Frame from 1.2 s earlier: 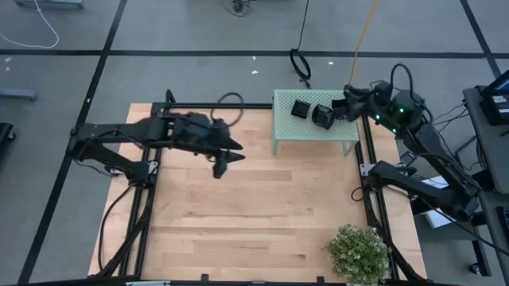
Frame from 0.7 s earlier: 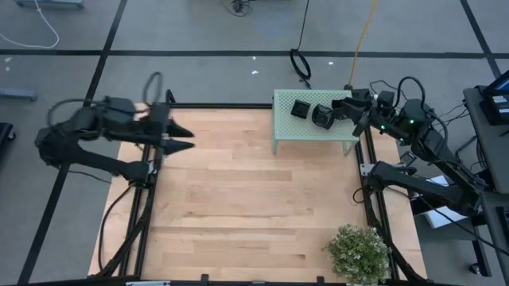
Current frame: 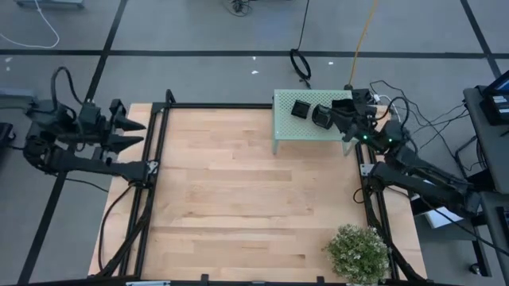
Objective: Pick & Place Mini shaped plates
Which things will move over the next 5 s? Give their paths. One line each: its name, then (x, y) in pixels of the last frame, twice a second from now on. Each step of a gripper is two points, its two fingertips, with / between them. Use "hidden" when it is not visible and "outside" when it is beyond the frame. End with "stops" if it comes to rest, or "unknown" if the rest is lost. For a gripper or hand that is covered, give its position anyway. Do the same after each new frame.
robot's left gripper: (150, 127)/(147, 137) (185, 144)/(182, 153) (197, 150)/(194, 157) (202, 151)/(201, 156) (204, 157)/(202, 163) (204, 157)/(202, 163) (195, 152)/(193, 158) (188, 149)/(185, 155) stops
robot's right gripper: (330, 111)/(331, 109) (325, 120)/(326, 117) (323, 125)/(324, 122) (321, 129)/(322, 126) (322, 127)/(323, 125) stops

